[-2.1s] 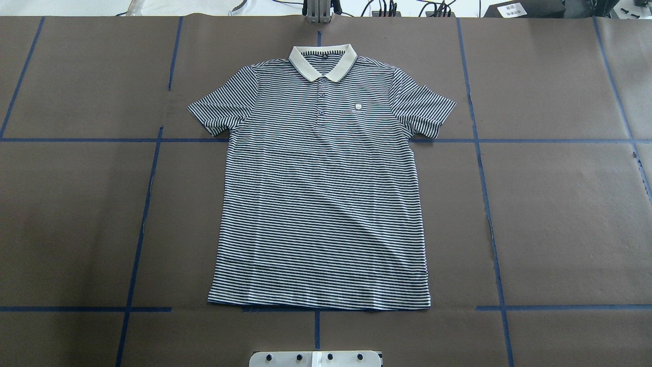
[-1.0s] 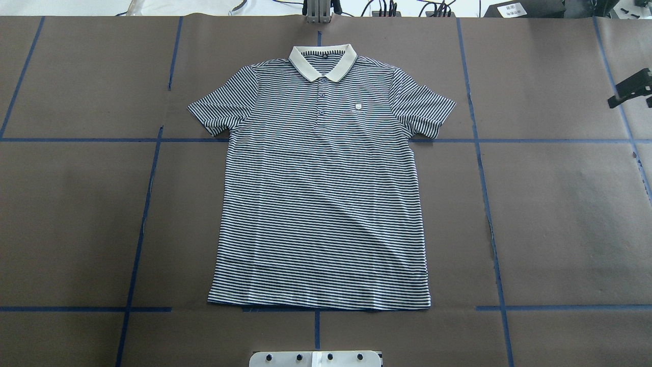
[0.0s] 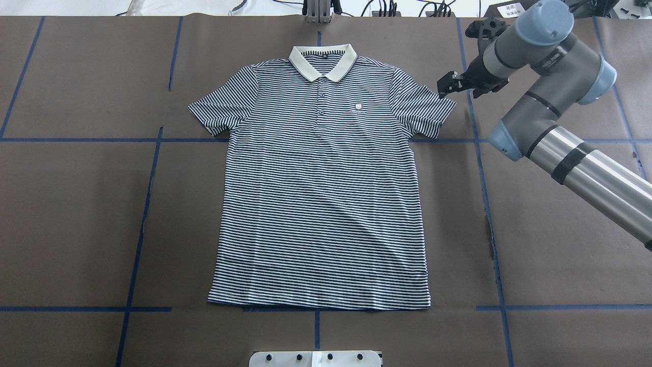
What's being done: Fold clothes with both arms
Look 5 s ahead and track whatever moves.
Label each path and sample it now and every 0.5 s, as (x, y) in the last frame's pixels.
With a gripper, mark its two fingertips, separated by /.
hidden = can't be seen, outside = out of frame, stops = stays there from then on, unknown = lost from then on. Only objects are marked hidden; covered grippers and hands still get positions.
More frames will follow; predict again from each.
robot's right gripper: (441, 96)/(473, 95) (435, 104)/(465, 103) (438, 106)/(459, 105) (436, 101)/(446, 101) (432, 96)/(432, 96) (432, 101)/(444, 100) (438, 103)/(466, 97) (441, 105)/(466, 100) (447, 104)/(456, 102) (450, 102)/(450, 102) (430, 96)/(431, 96)

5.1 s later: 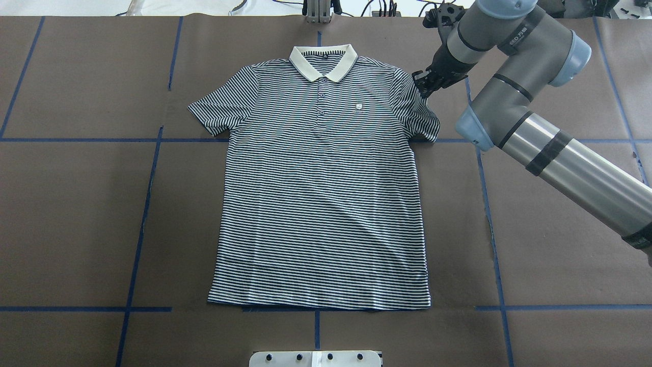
robot's left gripper: outside outside outside outside/(32, 44) (105, 47)/(141, 47) (164, 92)/(197, 85) (182, 109)/(214, 102) (183, 115)/(213, 109) (180, 112)/(209, 107) (181, 111)/(208, 107) (191, 109)/(203, 107)
robot's right gripper: (422, 95)/(422, 95) (373, 87)/(373, 87) (355, 85)/(357, 84) (347, 89)/(369, 85) (381, 107)/(419, 105) (409, 120)/(449, 122) (414, 115)/(454, 118) stops

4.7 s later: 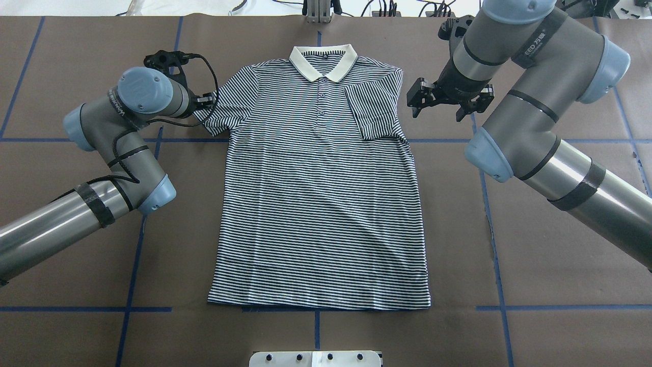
robot's left gripper: (183, 110)/(207, 107) (195, 108)/(200, 107) (207, 101)/(208, 101) (224, 88)/(225, 88) (261, 83)/(262, 83) (271, 85)/(278, 82) (266, 92)/(298, 82) (224, 120)/(263, 117) (191, 135)/(231, 135) stops
robot's right gripper: (415, 115)/(455, 118) (415, 115)/(455, 118) (416, 115)/(456, 119) (418, 116)/(457, 120) (418, 116)/(457, 120) (418, 117)/(458, 120) (418, 119)/(457, 123) (409, 160)/(447, 167) (403, 235)/(442, 242) (400, 273)/(439, 280) (404, 285)/(441, 291)

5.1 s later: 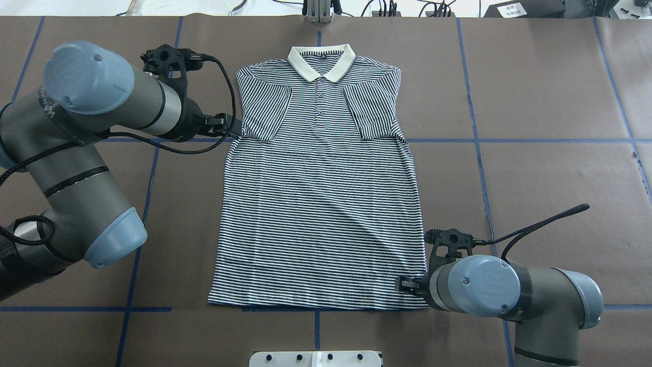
striped polo shirt: (320, 186) (320, 186) (320, 186) (320, 186) (320, 186) (320, 186) (320, 186) (320, 186) (320, 186) (319, 190) (322, 214)
robot's left gripper: (194, 134)/(235, 134) (194, 134)/(235, 134) (193, 138)/(233, 137) (193, 219)/(232, 207) (195, 302)/(233, 285) (195, 311)/(231, 294) (195, 307)/(229, 292) (202, 303)/(226, 293) (213, 298)/(220, 295) (219, 291)/(220, 290) (215, 316)/(216, 315)
robot's right gripper: (406, 287)/(439, 292) (420, 291)/(425, 291) (422, 290)/(422, 290) (417, 288)/(418, 288) (415, 286)/(415, 286) (414, 286)/(414, 286) (414, 286)/(415, 286) (415, 286)/(415, 286) (416, 286)/(416, 286) (415, 288)/(416, 288) (431, 320)/(432, 320)

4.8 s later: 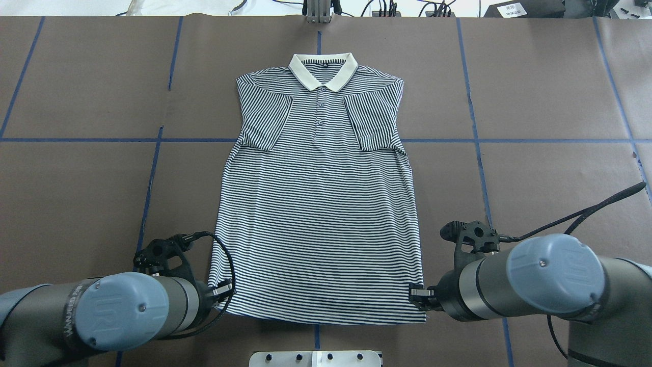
striped polo shirt: (319, 198) (328, 240) (326, 222) (326, 188) (324, 173) (322, 166) stops
robot's left gripper: (216, 301)/(217, 300) (216, 355)/(218, 354) (212, 306)/(213, 305) (215, 216)/(216, 216) (211, 158)/(212, 158) (219, 120)/(220, 120) (222, 114)/(223, 114) (229, 113)/(231, 112) (223, 116)/(244, 106) (215, 117)/(249, 102) (220, 113)/(255, 98)
robot's right gripper: (422, 305)/(422, 305) (449, 342)/(449, 342) (434, 279)/(434, 279) (431, 184)/(431, 184) (423, 131)/(423, 131) (414, 104)/(414, 104) (411, 100)/(411, 100) (409, 99)/(410, 99) (402, 101)/(422, 100) (403, 131)/(437, 131) (406, 185)/(441, 185)

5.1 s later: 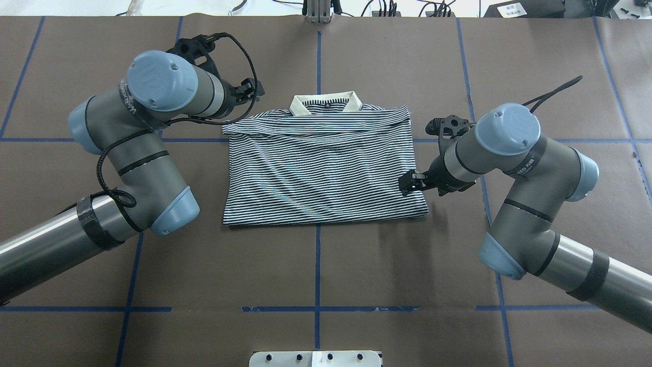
striped polo shirt: (323, 165) (323, 165) (323, 165) (323, 165) (323, 165) (323, 165) (323, 165) (346, 185) (383, 229) (395, 250) (400, 258)
robot's left gripper: (220, 113)/(255, 98) (219, 114)/(253, 99) (217, 116)/(251, 101) (217, 116)/(251, 101) (217, 116)/(251, 100) (216, 116)/(251, 100) (217, 116)/(251, 100) (218, 115)/(252, 100) (220, 116)/(254, 101) (233, 134)/(268, 118) (259, 229)/(294, 208)
robot's right gripper: (404, 191)/(438, 191) (408, 196)/(432, 196) (415, 197)/(419, 197) (408, 197)/(427, 197) (401, 198)/(435, 197) (400, 204)/(429, 204) (411, 206)/(414, 206) (435, 226)/(436, 226) (473, 308)/(474, 308) (483, 340)/(503, 340) (451, 275)/(491, 281)

